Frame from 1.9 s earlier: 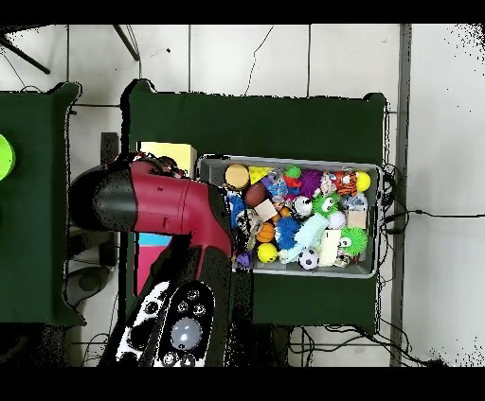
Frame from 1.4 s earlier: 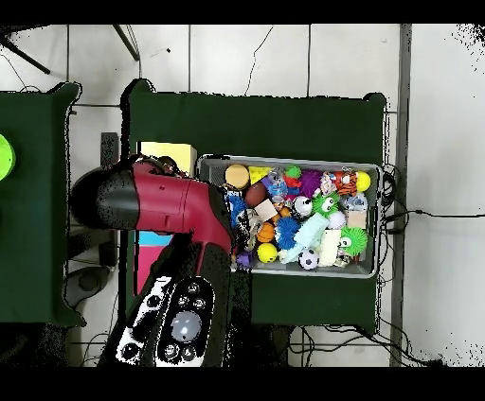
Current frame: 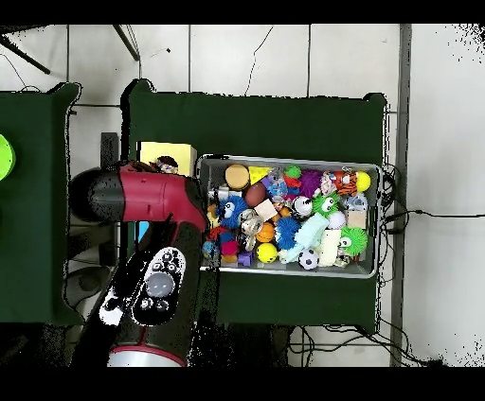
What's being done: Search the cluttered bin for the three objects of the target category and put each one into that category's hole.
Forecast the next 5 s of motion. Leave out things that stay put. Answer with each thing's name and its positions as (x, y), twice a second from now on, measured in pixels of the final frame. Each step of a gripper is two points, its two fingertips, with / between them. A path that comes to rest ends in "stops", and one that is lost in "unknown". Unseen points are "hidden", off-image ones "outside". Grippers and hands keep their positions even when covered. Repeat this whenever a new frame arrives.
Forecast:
gripper: (162, 171)/(162, 171) (148, 170)/(148, 170) (169, 164)/(169, 164) (182, 159)/(182, 159) (168, 152)/(168, 152) (165, 152)/(165, 152) (165, 154)/(165, 154) (154, 165)/(154, 165) (155, 166)/(155, 166) (163, 166)/(163, 166) (170, 167)/(170, 167)

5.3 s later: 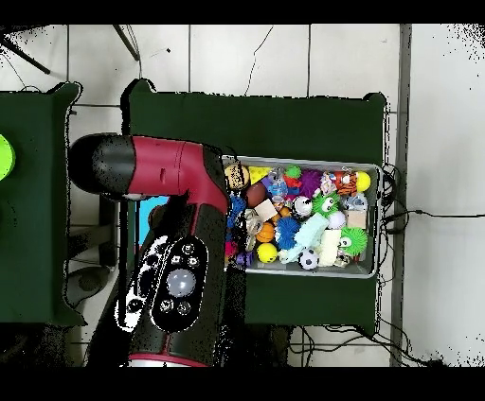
gripper: (170, 169)/(170, 169) (169, 179)/(169, 179) (167, 178)/(167, 178) (165, 171)/(165, 171) (166, 168)/(166, 168) (166, 170)/(166, 170) (167, 170)/(167, 170) (170, 165)/(170, 165) (175, 165)/(175, 165) (174, 163)/(174, 163) (158, 173)/(158, 173)

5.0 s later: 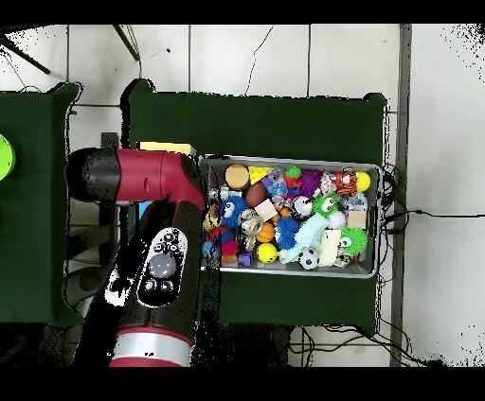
gripper: (155, 173)/(155, 173) (144, 165)/(144, 165) (175, 150)/(175, 150) (213, 146)/(213, 146) (210, 138)/(224, 143) (212, 134)/(229, 141) (229, 132)/(246, 140) (239, 132)/(256, 139) (245, 135)/(262, 142) (257, 139)/(275, 145) (265, 146)/(282, 151)

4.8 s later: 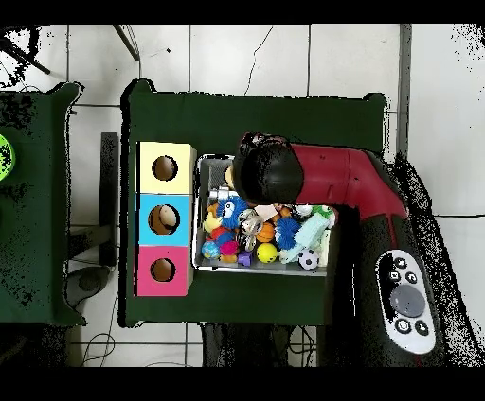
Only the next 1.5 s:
gripper: (266, 141)/(283, 146) (260, 155)/(276, 159) (263, 167)/(278, 171) (287, 173)/(303, 177)

